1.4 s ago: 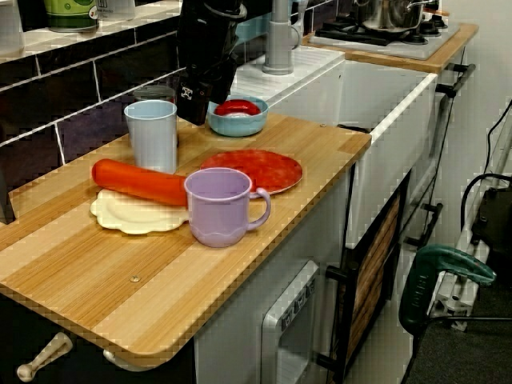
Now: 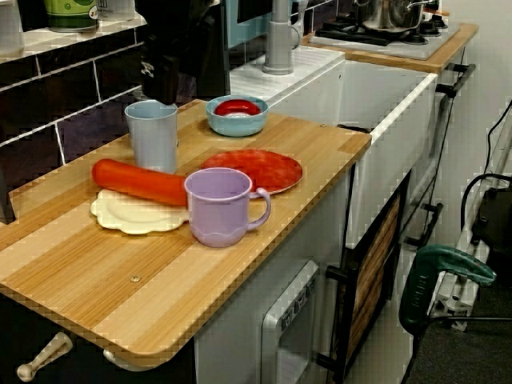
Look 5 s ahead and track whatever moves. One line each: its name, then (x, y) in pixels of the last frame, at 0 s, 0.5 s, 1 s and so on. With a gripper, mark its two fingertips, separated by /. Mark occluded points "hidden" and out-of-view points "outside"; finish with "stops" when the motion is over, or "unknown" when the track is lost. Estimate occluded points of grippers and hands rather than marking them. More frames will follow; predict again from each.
red toy sausage: (150, 184) (150, 184) (150, 184) (150, 184) (150, 184) (150, 184) (146, 173) (141, 159) (153, 145) (189, 129) (225, 113)
black robot gripper: (166, 104)/(194, 77) (161, 135)/(192, 106) (156, 167)/(189, 136) (151, 186)/(184, 154) (146, 197)/(177, 165) (140, 209)/(171, 175) (139, 201)/(164, 172) (139, 188)/(156, 166) (152, 174)/(166, 156) (187, 158)/(200, 141) (221, 142)/(235, 126)

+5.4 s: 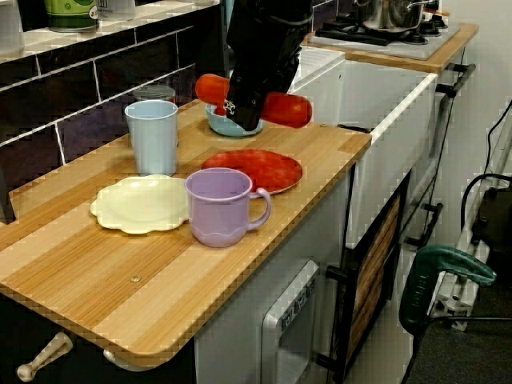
red toy sausage: (254, 100) (250, 121) (246, 141) (248, 157) (247, 161) stops
black robot gripper: (249, 130)/(262, 114) (244, 148)/(259, 131) (240, 166)/(256, 149) (230, 172)/(253, 151) (219, 155)/(247, 131) (210, 135)/(240, 107) (206, 124)/(241, 96) (210, 127)/(252, 105) (214, 142)/(260, 120) (220, 161)/(267, 138) (222, 172)/(265, 147)

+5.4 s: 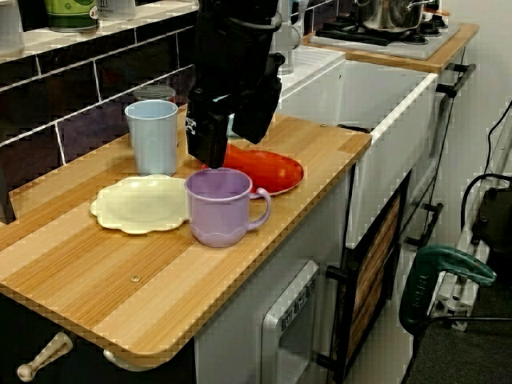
purple mug: (222, 207) (222, 207) (222, 207) (219, 204) (214, 198) (215, 186) (244, 147) (273, 109) (284, 103) (290, 107) (295, 115)
black robot gripper: (214, 168)/(255, 143) (216, 179)/(256, 155) (218, 189)/(257, 167) (220, 191)/(251, 173) (220, 188)/(241, 176) (227, 177)/(239, 171) (256, 140)/(268, 134) (285, 102)/(297, 97) (296, 97)/(308, 92) (300, 102)/(313, 97) (302, 110)/(319, 104)

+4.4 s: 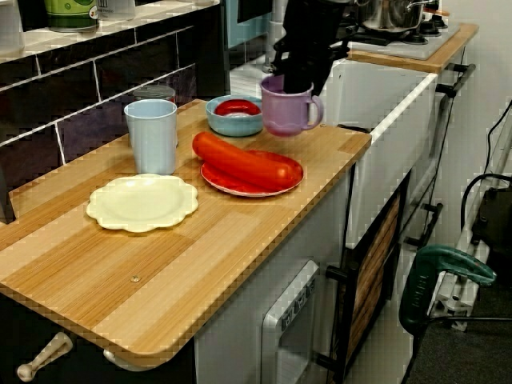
purple mug: (289, 106) (294, 113) (299, 121) (305, 128) (302, 133) stops
black robot gripper: (300, 100)/(312, 95) (302, 108)/(318, 102) (304, 116)/(324, 110) (305, 124)/(329, 117) (296, 126)/(333, 118) (295, 113)/(329, 97) (275, 106)/(310, 88) (257, 104)/(291, 87) (261, 122)/(288, 109) (266, 140)/(284, 131) (270, 158)/(280, 154)

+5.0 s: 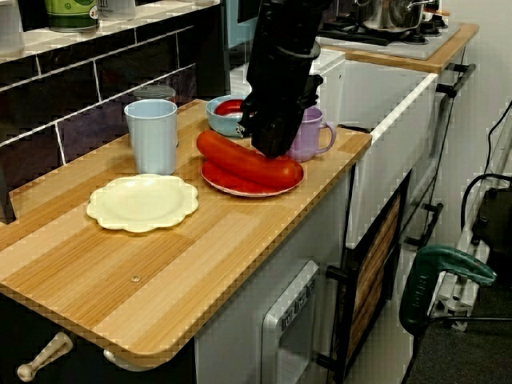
purple mug: (302, 132) (305, 130) (308, 129) (315, 125) (325, 121) stops
black robot gripper: (270, 158)/(280, 154) (278, 151)/(288, 147) (286, 145)/(295, 141) (292, 138)/(301, 134) (297, 131)/(306, 128) (285, 141)/(294, 137) (273, 151)/(283, 147) (262, 157)/(277, 149) (250, 161)/(276, 147) (242, 166)/(275, 147) (247, 170)/(276, 152)

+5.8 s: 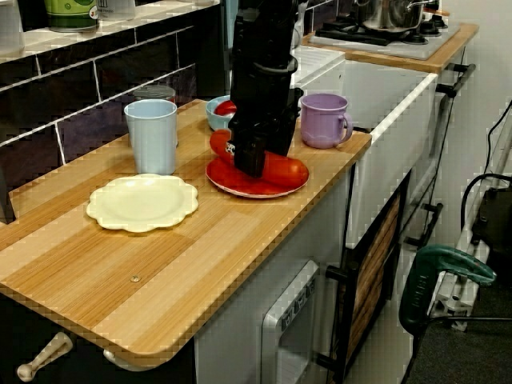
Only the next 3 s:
red toy sausage: (258, 160) (235, 139) (212, 119) (191, 104) (182, 113) (173, 122) (168, 127)
black robot gripper: (254, 177)/(278, 161) (233, 158)/(255, 142) (211, 140)/(233, 123) (192, 127)/(213, 110) (183, 135)/(205, 118) (173, 144)/(196, 127) (168, 150)/(191, 132)

